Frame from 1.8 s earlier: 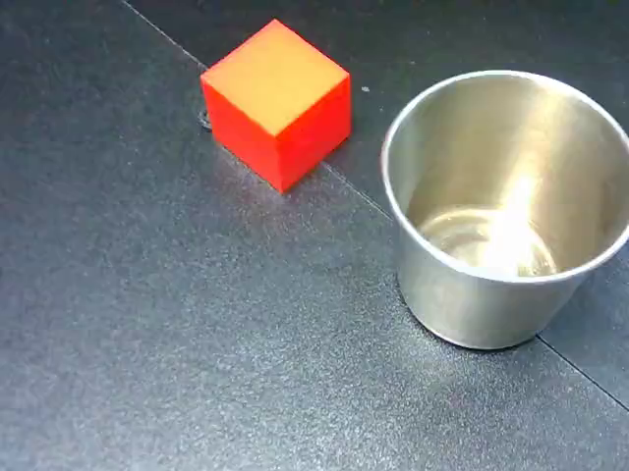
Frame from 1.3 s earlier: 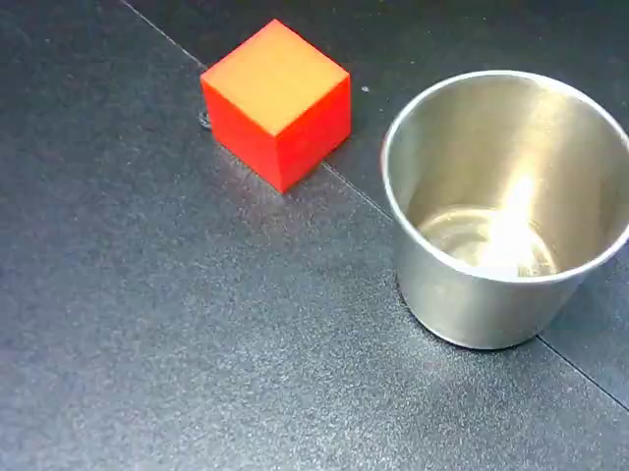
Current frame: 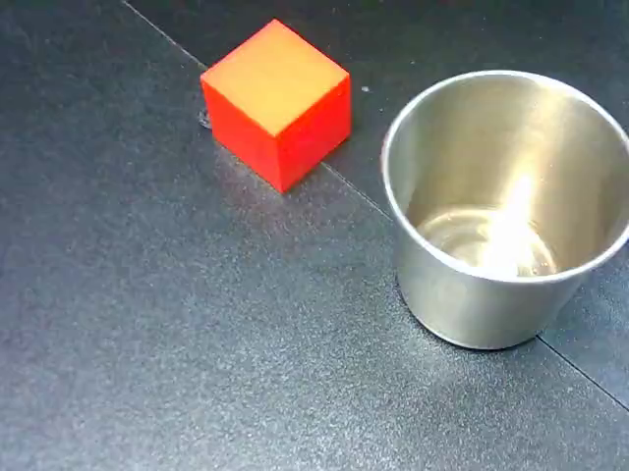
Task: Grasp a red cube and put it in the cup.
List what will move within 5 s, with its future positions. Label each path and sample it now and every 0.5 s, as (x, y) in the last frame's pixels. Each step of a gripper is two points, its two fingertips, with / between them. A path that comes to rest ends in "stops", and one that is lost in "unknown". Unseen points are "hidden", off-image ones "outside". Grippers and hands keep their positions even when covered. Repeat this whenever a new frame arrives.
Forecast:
red cube: (277, 104) (277, 104) (277, 104) (277, 104) (277, 104) (277, 104) (277, 104) (277, 104) (286, 99) (305, 86) (304, 84)
green gripper: outside outside outside outside outside (102, 112)/(310, 35) (118, 134)/(319, 48) (155, 157)/(331, 65) (203, 163)/(341, 73) (254, 141)/(348, 64) (253, 139)/(347, 62)

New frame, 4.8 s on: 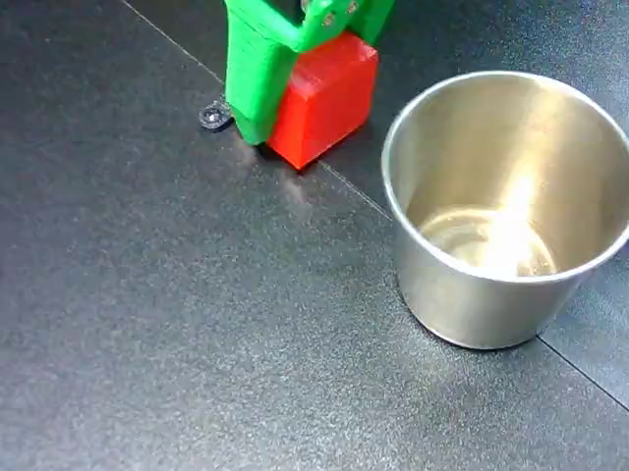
red cube: (304, 84) hidden hidden hidden (582, 29) (559, 90) (536, 117) (515, 104) (519, 108) (517, 118) (496, 175)
green gripper: (253, 139)/(347, 62) outside outside outside (517, 75)/(622, 27) (488, 154)/(611, 83) (462, 183)/(588, 106) (440, 169)/(569, 94) (444, 174)/(573, 98) (445, 177)/(573, 102) (440, 177)/(563, 112)

